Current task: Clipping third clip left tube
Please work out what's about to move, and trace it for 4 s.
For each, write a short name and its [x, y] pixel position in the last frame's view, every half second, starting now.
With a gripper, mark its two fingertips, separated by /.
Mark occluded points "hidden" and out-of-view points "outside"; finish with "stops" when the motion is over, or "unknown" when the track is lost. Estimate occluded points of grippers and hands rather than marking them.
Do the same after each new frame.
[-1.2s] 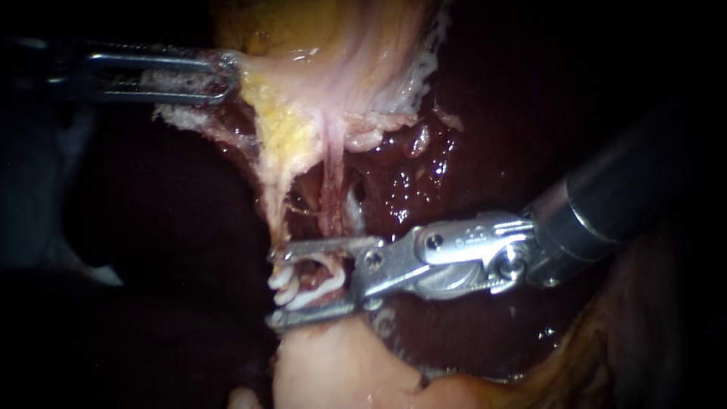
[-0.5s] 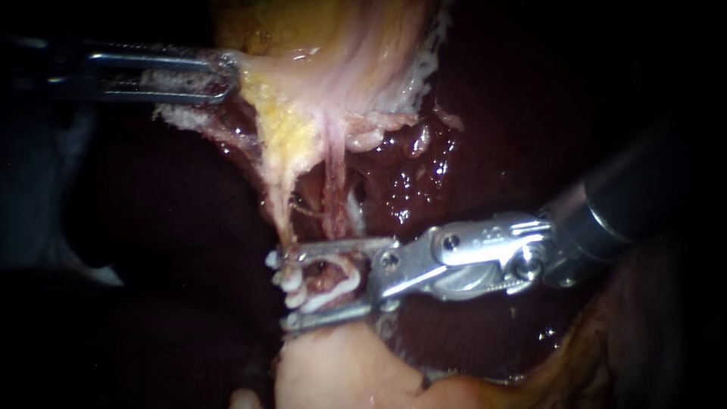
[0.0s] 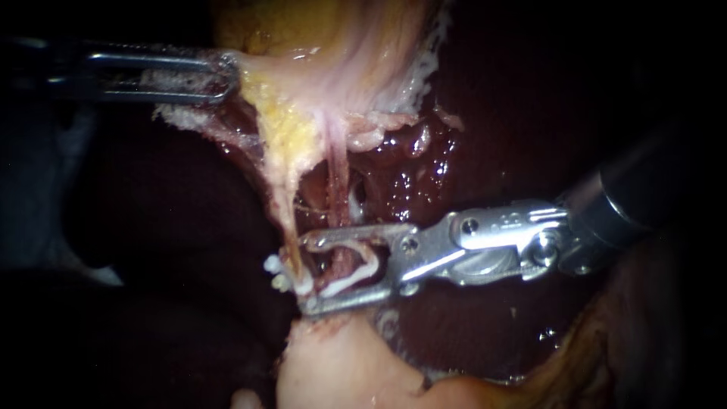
white surgical clip: [345, 267] [343, 250] [310, 249] [266, 253] [264, 203] [264, 202] [265, 204] [266, 210] [267, 216]
right gripper: [303, 240]/[303, 309] [304, 224]/[299, 292] [277, 219]/[267, 292] [225, 229]/[218, 295] [222, 181]/[210, 243] [222, 179]/[207, 242] [221, 183]/[207, 240] [221, 198]/[212, 238] [221, 213]/[216, 236]

